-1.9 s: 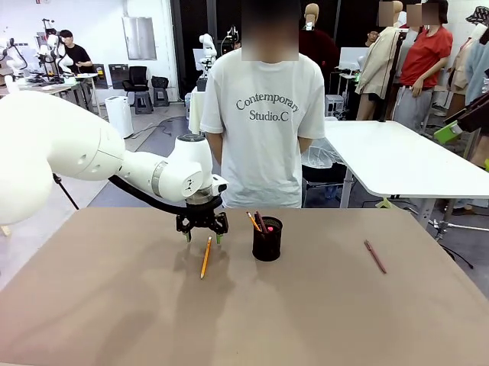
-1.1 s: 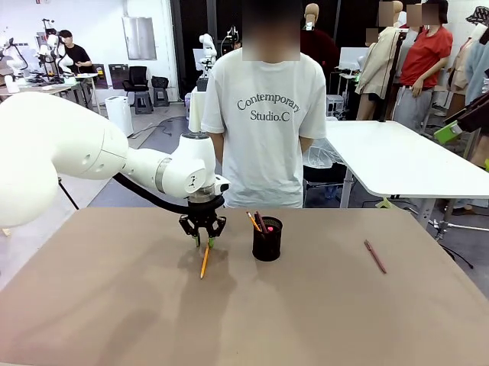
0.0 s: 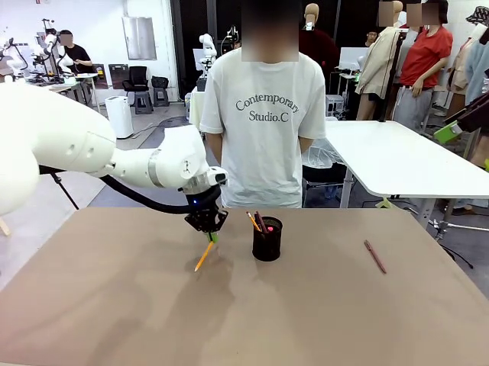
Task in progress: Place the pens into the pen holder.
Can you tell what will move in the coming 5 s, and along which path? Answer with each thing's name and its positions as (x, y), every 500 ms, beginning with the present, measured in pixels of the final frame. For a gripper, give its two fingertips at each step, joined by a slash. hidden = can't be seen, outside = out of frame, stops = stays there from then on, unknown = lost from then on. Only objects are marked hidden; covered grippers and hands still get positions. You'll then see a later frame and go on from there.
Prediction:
yellow pencil: (206, 252) (210, 229) (216, 213) (224, 203) (239, 181) (249, 165) (258, 172) (267, 179) (272, 192) (275, 209) (276, 225)
robot's left gripper: (216, 240)/(213, 240) (224, 211)/(222, 212) (232, 185)/(231, 185) (233, 186)/(232, 186) (244, 155)/(243, 155) (256, 149)/(256, 149) (274, 165)/(273, 163) (275, 163)/(274, 162) (279, 176)/(278, 175) (281, 182)/(281, 181) (282, 186)/(279, 178)

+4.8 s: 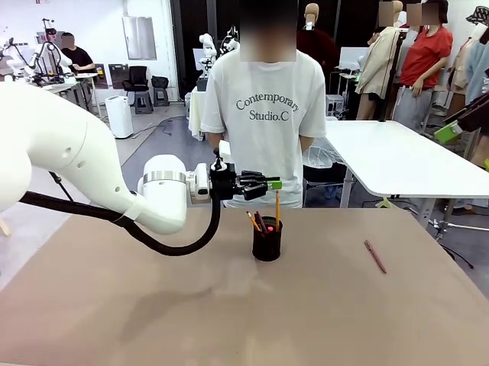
yellow pencil: (277, 219) (274, 233) (273, 239) stops
robot's left gripper: (282, 185)/(280, 181) (281, 188)/(277, 176) (280, 190)/(276, 174) (275, 191)/(272, 175) (235, 190)/(235, 173) (188, 168)/(188, 153) (171, 154)/(167, 142) (171, 150)/(167, 137) stops
robot's right gripper: (449, 127)/(438, 137) (449, 127)/(438, 137) (449, 127)/(438, 137) (449, 127)/(438, 137) (449, 127)/(438, 137) (449, 127)/(438, 137) (449, 127)/(438, 137) (449, 127)/(438, 137) (449, 127)/(438, 137) (449, 127)/(438, 137) (422, 152)/(404, 158)

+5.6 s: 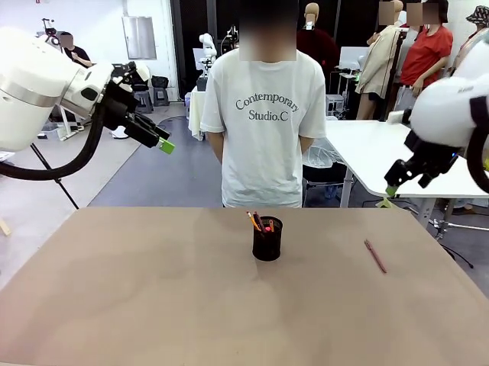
robot's right gripper: (421, 187)/(390, 193) (418, 205)/(386, 211) (418, 204)/(387, 209) (405, 211)/(374, 214) (386, 227)/(356, 228) (387, 240)/(356, 241) (391, 246)/(360, 246) (391, 245)/(360, 245) (390, 246)/(359, 246) (388, 245)/(358, 246) (382, 246)/(360, 246)

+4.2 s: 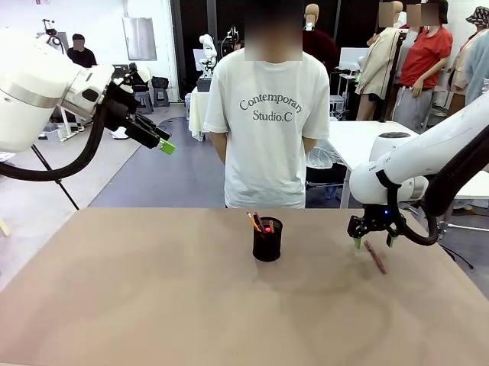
reddish-brown pen: (375, 257) (376, 257) (376, 257) (376, 257) (374, 255) (366, 240) (350, 205) (341, 177) (338, 174) (322, 165) (287, 154)
robot's right gripper: (389, 246)/(359, 247) (387, 245)/(357, 245) (378, 246)/(363, 246) (373, 246)/(369, 246) (369, 246)/(366, 245) (362, 231)/(360, 231) (340, 185)/(339, 184) (341, 154)/(340, 153) (341, 157)/(340, 156) (322, 147)/(321, 146) (287, 132)/(286, 132)

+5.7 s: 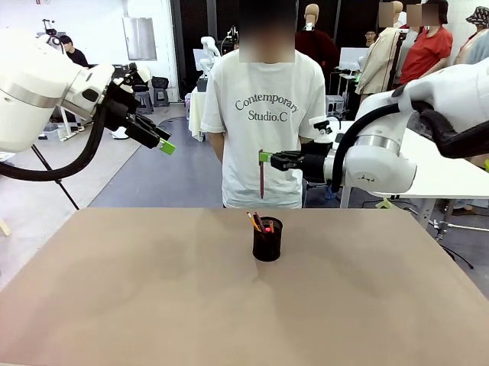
reddish-brown pen: (261, 174) (270, 196) (276, 205) (277, 190) (275, 194) (274, 199) (272, 209) (271, 227) (270, 237) stops
robot's right gripper: (261, 156)/(260, 156) (268, 179)/(267, 180) (274, 189)/(272, 190) (277, 173)/(275, 174) (274, 177)/(273, 177) (272, 181)/(271, 182) (272, 181)/(271, 181) (276, 180)/(269, 184) (282, 180)/(270, 187) (282, 180)/(270, 187) (295, 181)/(287, 190)

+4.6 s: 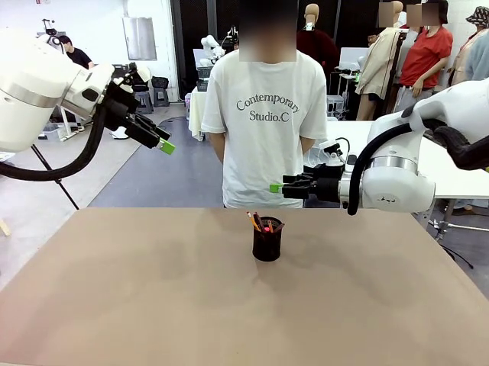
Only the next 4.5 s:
robot's right gripper: (282, 180)/(270, 187) (303, 178)/(297, 188) (336, 167)/(336, 182) (365, 148)/(369, 162) (384, 130)/(389, 138) (386, 126)/(391, 133) stops

